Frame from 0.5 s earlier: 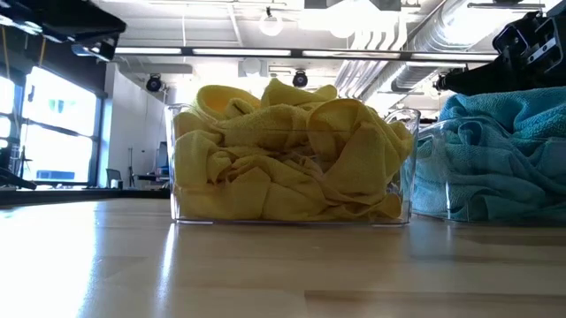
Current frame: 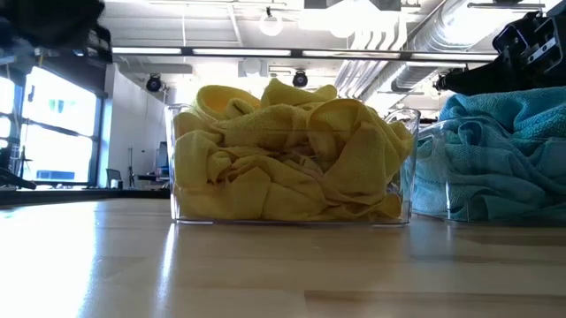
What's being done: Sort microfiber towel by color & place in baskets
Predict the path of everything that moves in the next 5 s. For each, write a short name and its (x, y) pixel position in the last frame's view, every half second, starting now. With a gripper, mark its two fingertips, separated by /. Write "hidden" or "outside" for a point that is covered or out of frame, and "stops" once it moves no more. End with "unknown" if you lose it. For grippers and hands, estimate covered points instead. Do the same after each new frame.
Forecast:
robot's left gripper: (103, 6)/(100, 4) (135, 55)/(133, 54) (142, 74)/(141, 72) stops
robot's right gripper: (442, 86)/(442, 86) (442, 86)/(442, 86) (442, 86)/(442, 86) (442, 86)/(442, 86) (443, 86)/(443, 86) (446, 85)/(446, 85) (447, 76)/(447, 76) (462, 89)/(462, 89) (468, 107)/(468, 107) (470, 112)/(470, 112) (470, 112)/(470, 112)

